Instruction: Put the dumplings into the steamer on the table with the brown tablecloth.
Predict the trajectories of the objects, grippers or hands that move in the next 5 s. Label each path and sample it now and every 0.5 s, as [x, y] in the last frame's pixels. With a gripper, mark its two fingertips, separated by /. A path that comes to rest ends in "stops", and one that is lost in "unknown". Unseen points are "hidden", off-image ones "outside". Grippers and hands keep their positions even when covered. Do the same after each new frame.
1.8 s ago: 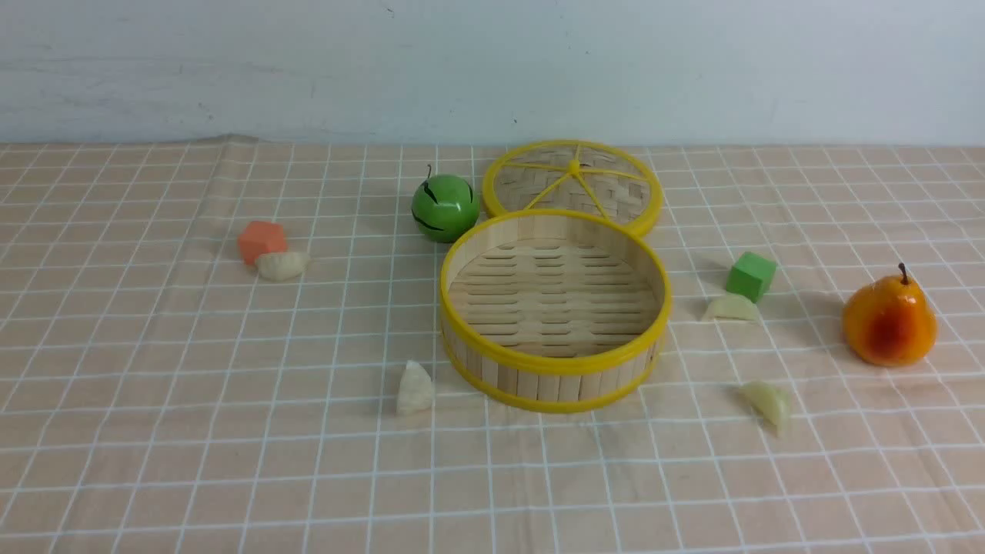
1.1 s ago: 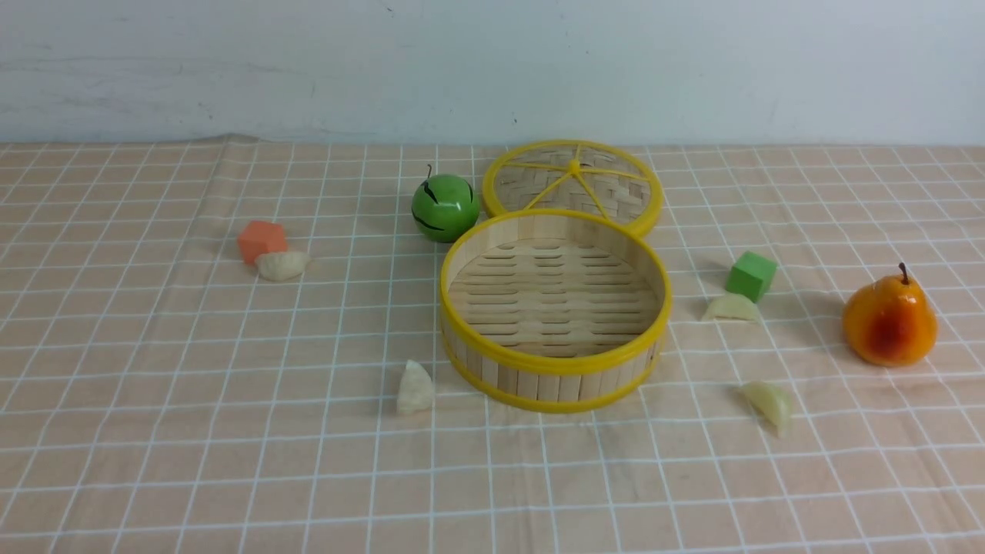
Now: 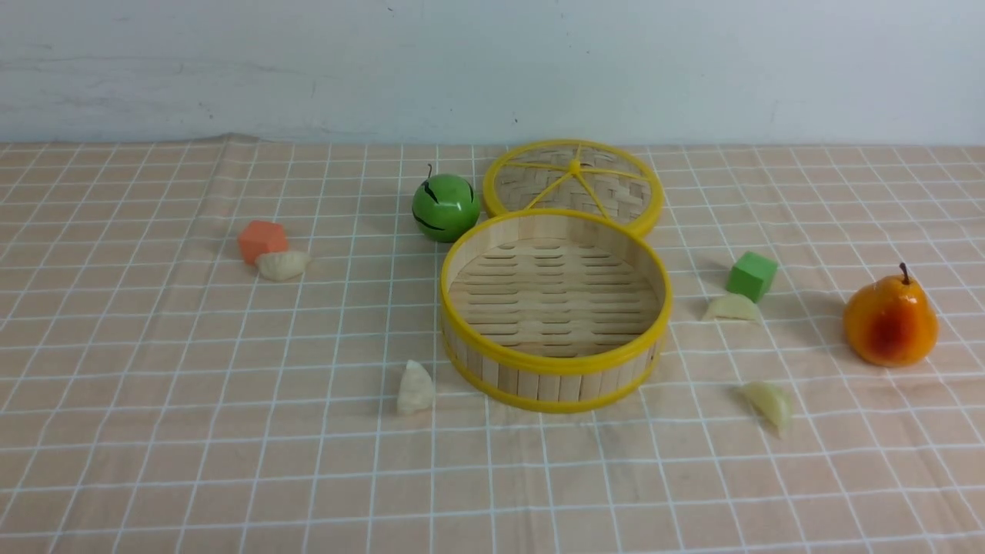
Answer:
white dumpling: [282, 265] [282, 265] [282, 265] [282, 265] [282, 265] [289, 272] [296, 280] [349, 259] [416, 240] [455, 255] [495, 270]
orange cube: [262, 242] [262, 242] [262, 242] [262, 242] [262, 242] [285, 238] [309, 235] [314, 234] [309, 234] hidden hidden
robot's left gripper: outside outside outside [209, 265]/[209, 265] [269, 234]/[301, 231] [248, 243]/[303, 231] [283, 280]/[307, 272] [292, 289]/[309, 286] [491, 237]/[509, 238] [491, 261]/[540, 266] [376, 297]/[426, 304]
robot's right gripper: outside outside outside [907, 455]/[908, 454] [872, 436]/[874, 435] [871, 428]/[874, 427] [870, 427]/[872, 425] [868, 426]/[871, 424] [867, 423]/[871, 421] [860, 425]/[866, 424] [856, 434]/[863, 432]

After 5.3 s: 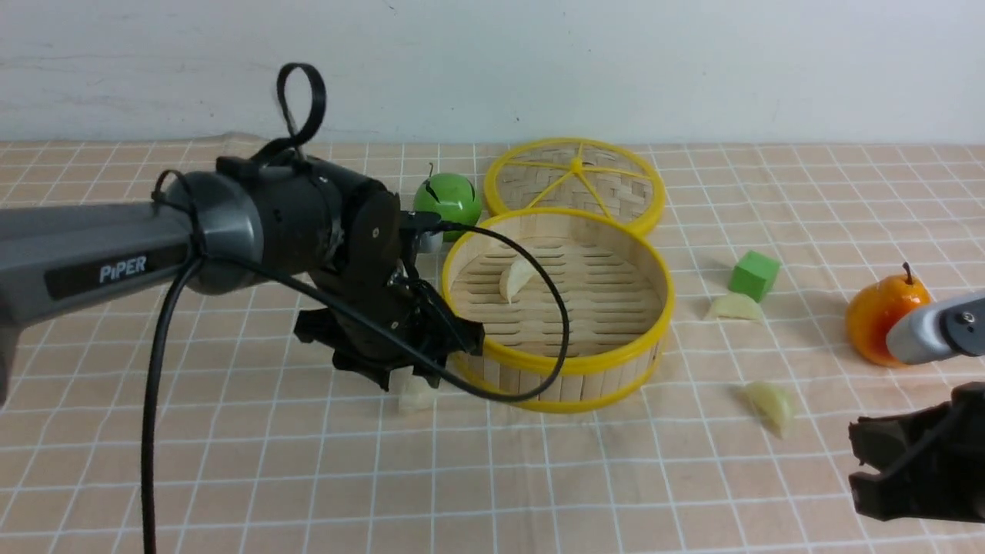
white dumpling: [414, 388] hidden hidden hidden [520, 346] stops
pale green dumpling: [768, 403] [768, 403] [768, 403] [768, 403] hidden hidden [726, 368] [643, 286] hidden [600, 331] [600, 331]
robot's left gripper: [391, 375]/[437, 379] [399, 393]/[433, 397] [521, 279]/[555, 284] [507, 302]/[560, 317] [293, 60]/[338, 75] outside outside [44, 530]/[44, 530] [45, 531]/[45, 531] [40, 523]/[40, 523] [53, 533]/[53, 533]
robot's right gripper: [854, 438]/[860, 436] [853, 441]/[861, 438] [850, 426]/[859, 423] [846, 438]/[858, 434] [787, 426]/[818, 415] [735, 400]/[774, 380] [742, 376]/[768, 363] [586, 311]/[610, 301] [588, 280]/[640, 261] [728, 312]/[781, 297] [707, 313]/[749, 299]

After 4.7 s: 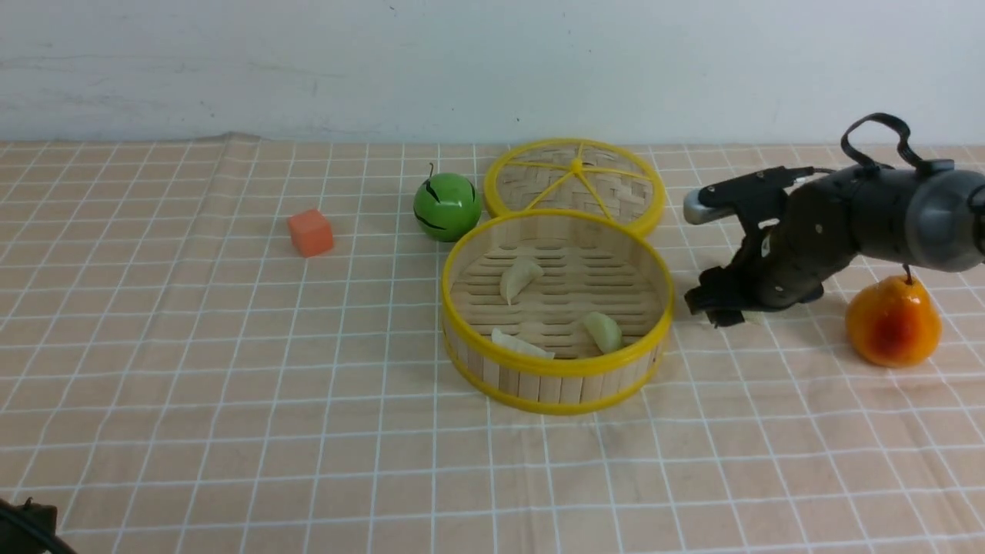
pale green dumpling: hidden [740, 314] [731, 309] hidden hidden hidden [582, 289] stops
robot's left gripper: [39, 525]/[39, 525] [55, 530]/[55, 530] [56, 527]/[58, 527] [56, 526]/[59, 527] stops
robot's right gripper: [712, 311]/[760, 296] [711, 310]/[751, 296] [758, 193]/[758, 193] [711, 297]/[748, 292] [718, 254]/[746, 251] [571, 279]/[596, 270] [595, 187]/[654, 168] outside outside outside outside

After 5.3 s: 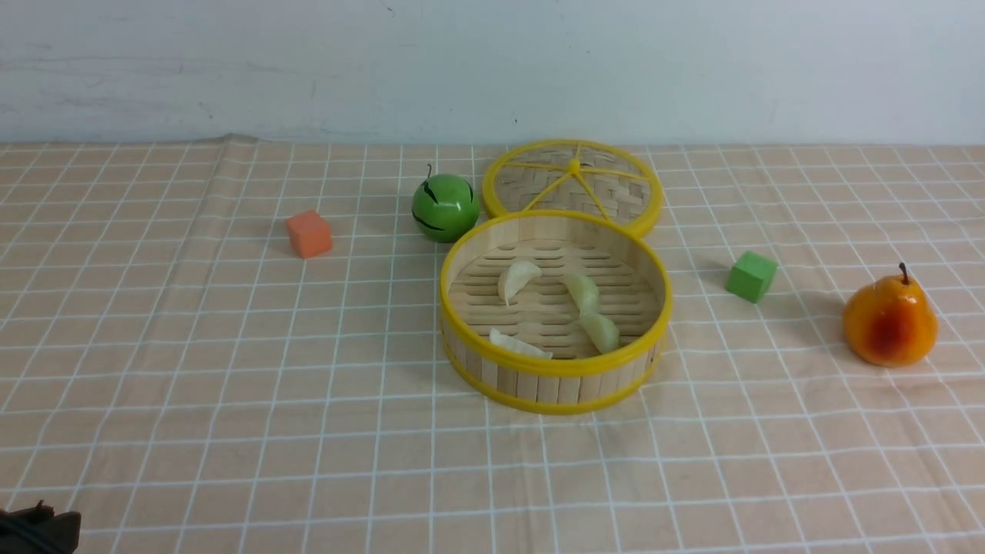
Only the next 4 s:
robot's left gripper: [45, 525]/[66, 530] [44, 525]/[67, 531] [50, 551]/outside outside outside stops

